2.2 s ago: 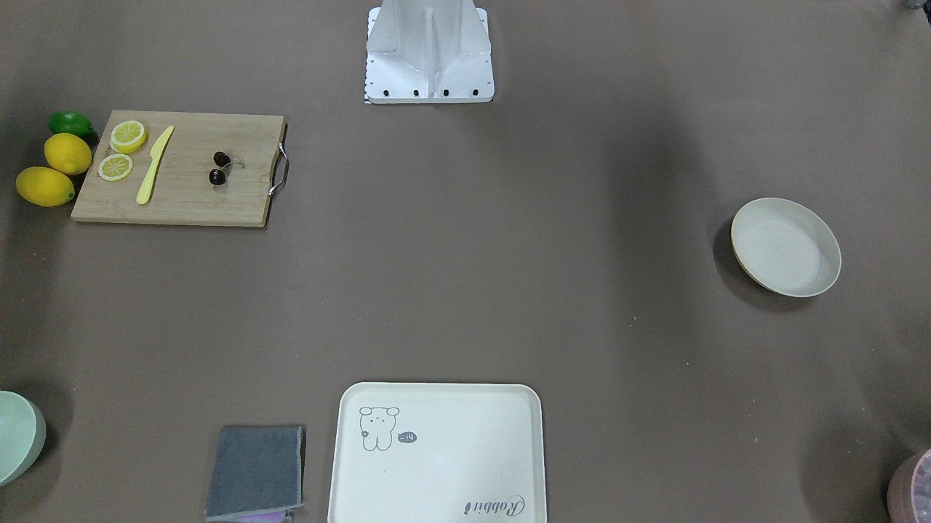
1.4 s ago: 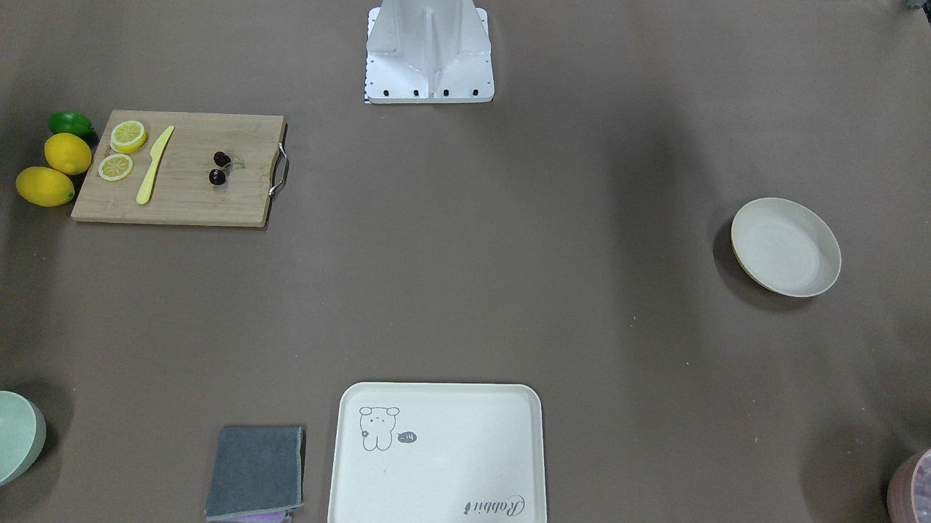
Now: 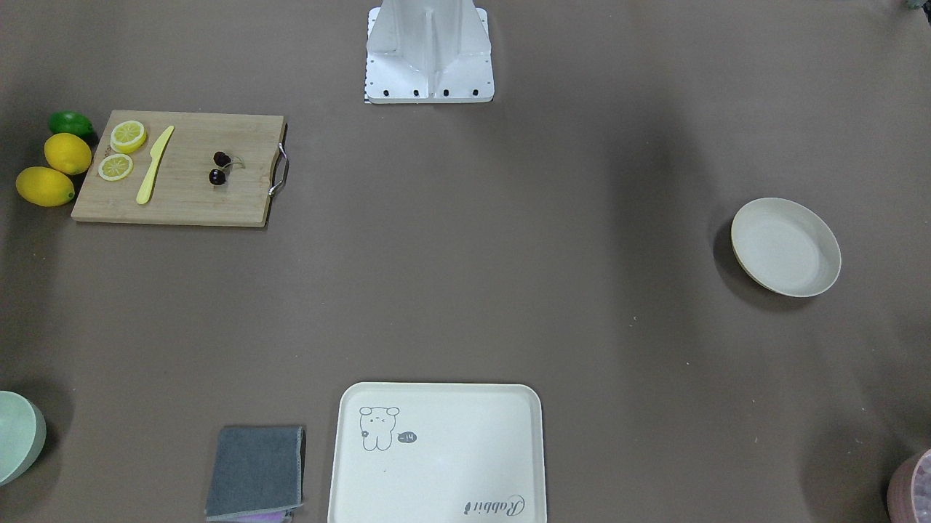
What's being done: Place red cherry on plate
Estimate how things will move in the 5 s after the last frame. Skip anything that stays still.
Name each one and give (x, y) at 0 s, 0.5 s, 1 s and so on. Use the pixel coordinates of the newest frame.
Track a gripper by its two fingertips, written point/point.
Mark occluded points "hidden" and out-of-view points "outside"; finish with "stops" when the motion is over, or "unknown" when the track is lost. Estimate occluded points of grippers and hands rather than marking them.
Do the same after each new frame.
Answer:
round cream plate: (786, 247) (786, 247) (786, 247) (786, 247) (786, 247) (783, 247) (779, 248) (775, 248) (718, 261) (647, 278) (560, 276)
robot's left gripper: outside outside outside (885, 255)/(837, 246) (875, 260)/(828, 252) (860, 256)/(816, 249) (848, 255)/(812, 249) (826, 254)/(824, 254) (830, 269)/(828, 268) (764, 285)/(762, 285) (600, 266)/(598, 266)

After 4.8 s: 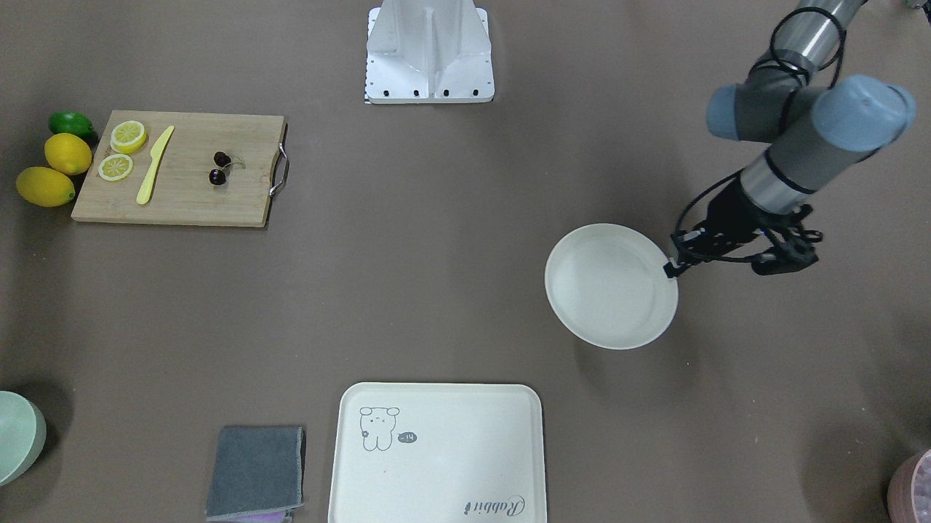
round cream plate: (611, 286) (508, 266) (450, 248) (446, 244) stops
robot's left gripper: (671, 274)/(669, 274) (550, 253)/(548, 253) (499, 228)/(497, 228) (519, 238)/(495, 241) (581, 271)/(532, 277) (613, 288)/(561, 292) (623, 290)/(571, 295) (626, 291)/(574, 296) (672, 304)/(617, 307) (770, 319)/(717, 330) (888, 322)/(832, 335)
robot's right gripper: outside outside (74, 254)/(4, 259) (193, 208)/(130, 215) (218, 180)/(164, 184) (232, 174)/(182, 176) (235, 175)/(188, 177) (224, 181)/(213, 181) (250, 191)/(239, 192) (338, 200)/(327, 201) (407, 246)/(396, 247)

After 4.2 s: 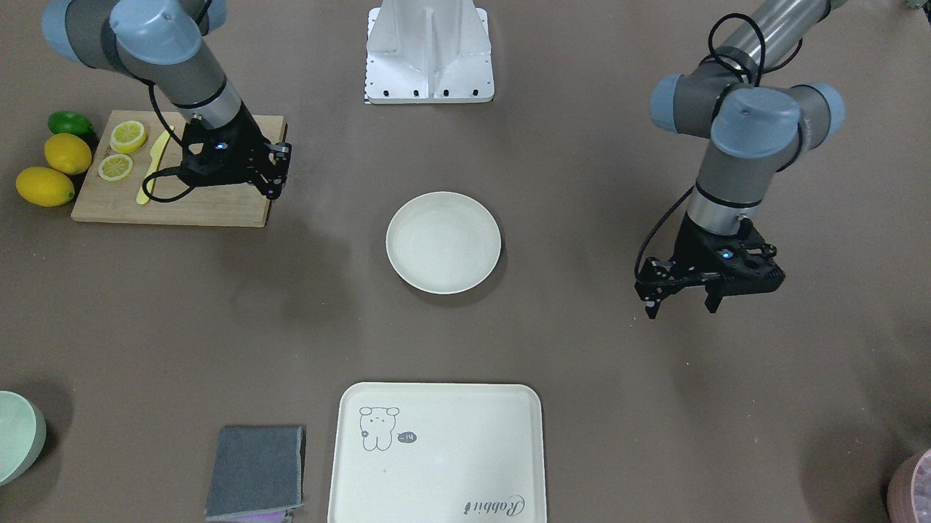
robot's left gripper: (706, 310)/(651, 315) (812, 323)/(758, 335) (916, 322)/(858, 335) (924, 318)/(866, 329) (929, 313)/(872, 326) outside/(909, 316) outside outside outside outside outside
robot's right gripper: (280, 194)/(269, 195) (369, 215)/(357, 216) (420, 251)/(409, 253) (442, 235)/(431, 237) (454, 236)/(414, 241) (337, 262)/(279, 269) (103, 279)/(35, 291) outside outside outside outside

